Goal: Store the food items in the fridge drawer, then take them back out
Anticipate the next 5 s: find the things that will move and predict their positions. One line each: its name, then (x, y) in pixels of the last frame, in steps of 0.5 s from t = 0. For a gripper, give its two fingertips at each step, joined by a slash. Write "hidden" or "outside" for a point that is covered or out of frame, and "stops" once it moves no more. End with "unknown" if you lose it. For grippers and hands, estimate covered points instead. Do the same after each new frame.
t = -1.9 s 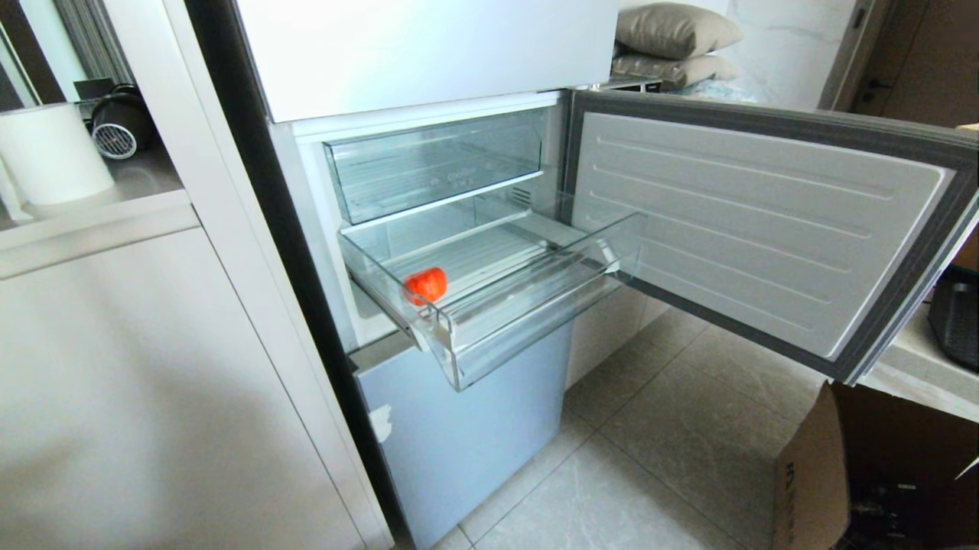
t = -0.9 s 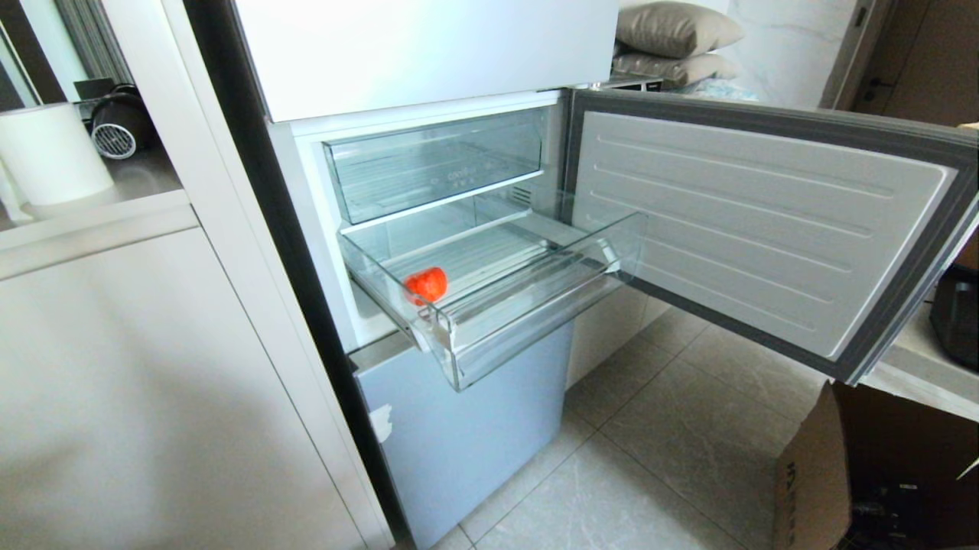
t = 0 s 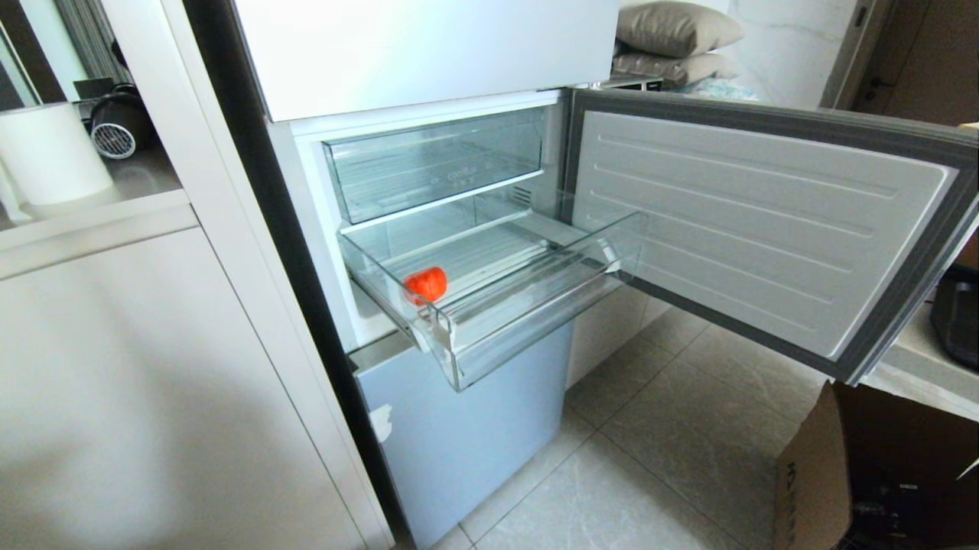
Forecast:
red bell pepper: (427, 286) (427, 286) (427, 286) (501, 282) (626, 293) (677, 312) (722, 328) stops
clear plastic fridge drawer: (489, 284) (489, 284) (489, 284) (572, 284) (725, 307) (784, 329) (835, 348) stops
silver fridge door: (763, 228) (763, 228) (763, 228) (843, 242) (921, 254) (942, 272) (961, 287) stops
robot's right gripper: outside outside outside outside outside outside (965, 308)/(967, 308) (812, 282)/(814, 282) (722, 287)/(748, 289) (713, 293)/(761, 299) (708, 304)/(762, 312)

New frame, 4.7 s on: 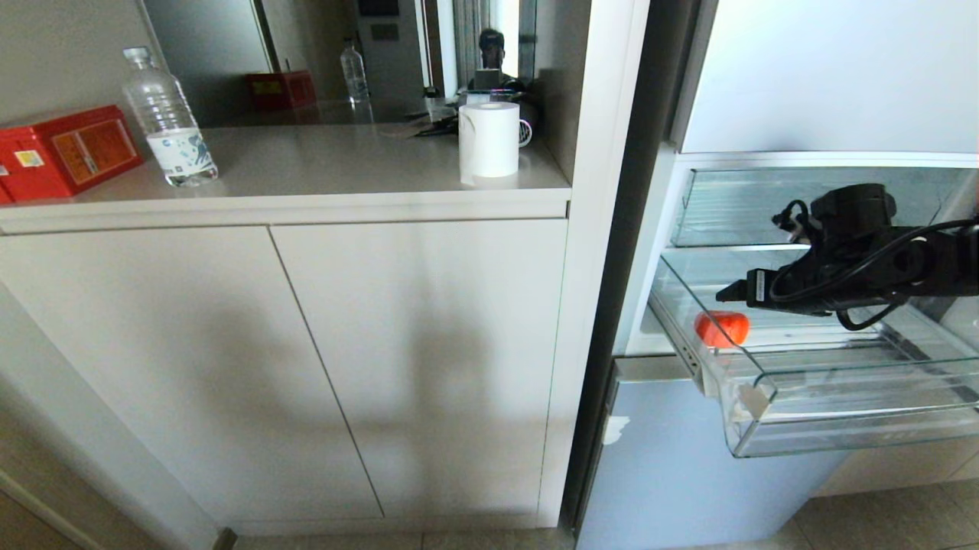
red bell pepper: (722, 328) (722, 328) (722, 328) (722, 328) (736, 318) (821, 299) hidden hidden hidden hidden hidden
clear plastic fridge drawer: (835, 348) (835, 348) (835, 348) (835, 348) (835, 348) (835, 348) (835, 348) (767, 330) (620, 307) (519, 303) (516, 301)
silver fridge door: (961, 287) (961, 287) (961, 287) (961, 287) (961, 287) (961, 287) (961, 287) (933, 273) (866, 275) (780, 255) (778, 254)
robot's right gripper: (716, 293)/(767, 300) (703, 309)/(758, 318) (697, 321)/(752, 330) (699, 321)/(739, 328) (709, 310)/(749, 318) (777, 283)/(831, 293) (912, 292)/outside outside outside stops

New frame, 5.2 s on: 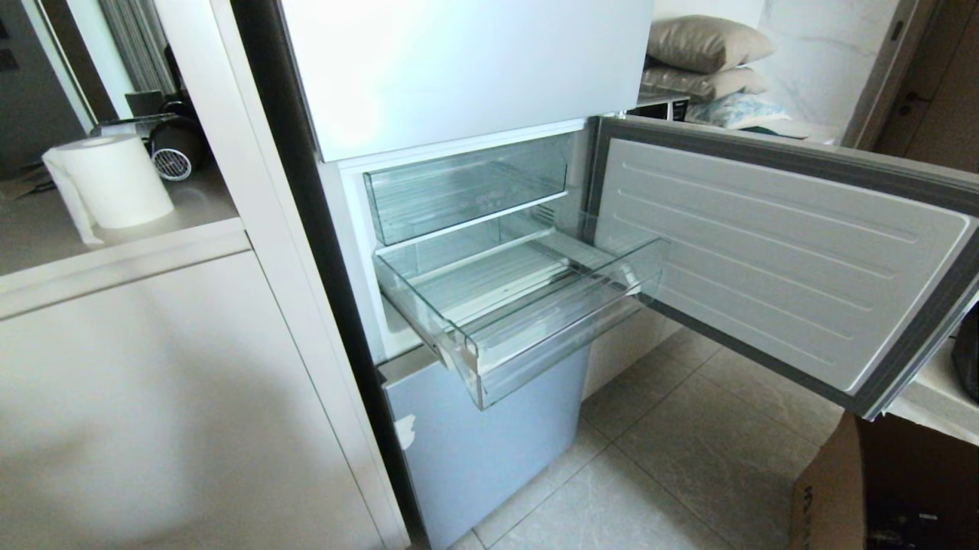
clear plastic fridge drawer: (517, 301) (517, 301) (517, 301) (517, 301) (517, 301) (517, 301) (517, 301) (517, 301) (517, 301) (516, 300) (493, 282)
robot's right gripper: outside outside outside outside outside outside outside (848, 325)/(850, 326) (667, 355)/(669, 355) (579, 330)/(580, 330) (540, 279)/(541, 279)

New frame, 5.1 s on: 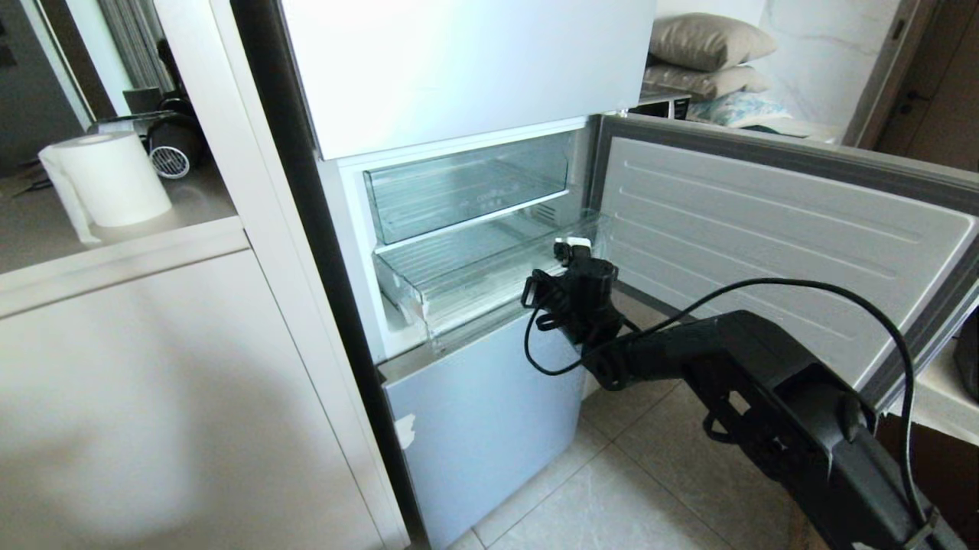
robot's left gripper: outside outside outside outside outside outside (219, 396)/(222, 397) (400, 313)/(402, 314) (455, 308)/(457, 308) (445, 314)/(447, 314) (433, 282)/(435, 282)
robot's right gripper: (536, 267)/(537, 267) (549, 316)/(550, 316) (687, 347)/(689, 347) outside outside outside outside outside outside stops

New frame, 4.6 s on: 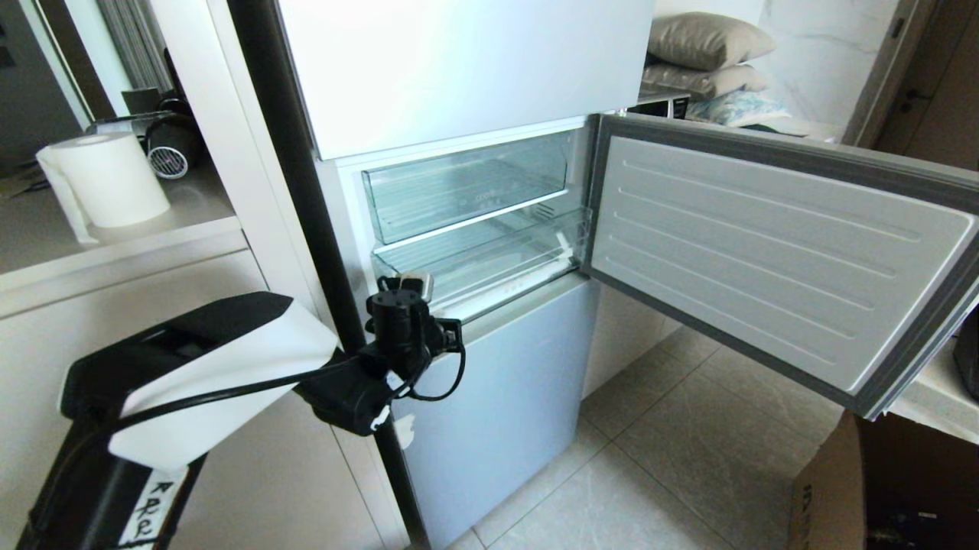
robot's left gripper: (444, 306)/(446, 306) (430, 277)/(432, 277) (426, 284)/(428, 284) (394, 257)/(397, 257) (176, 235)/(180, 235) outside outside outside outside stops

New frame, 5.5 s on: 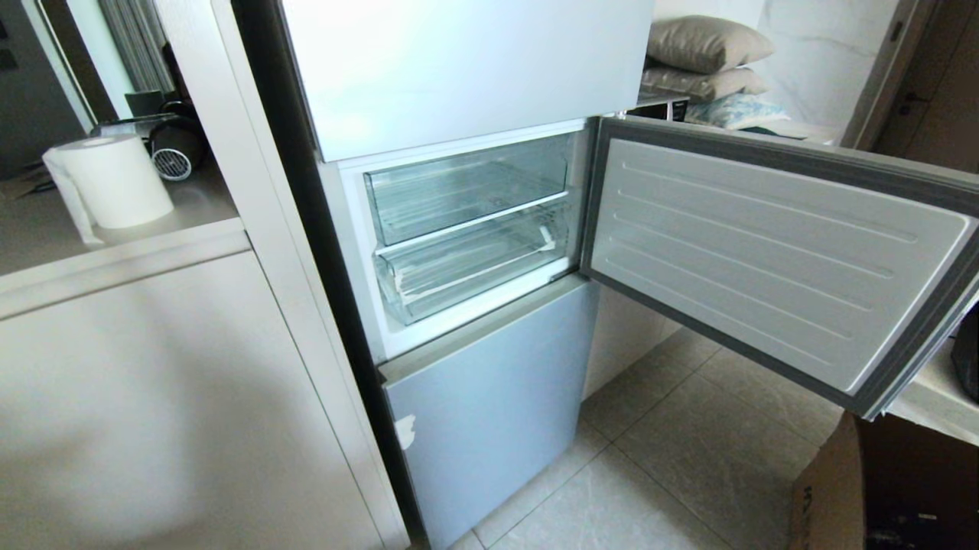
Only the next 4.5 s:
silver fridge door: (780, 254) (780, 254) (780, 254) (777, 257) (763, 274) (724, 291) (623, 296) (567, 288) (515, 269) (480, 249)
robot's right gripper: outside outside outside outside outside outside (837, 239)/(838, 240) (647, 251)/(648, 251) (552, 241)/(553, 242) (496, 251)/(497, 252)

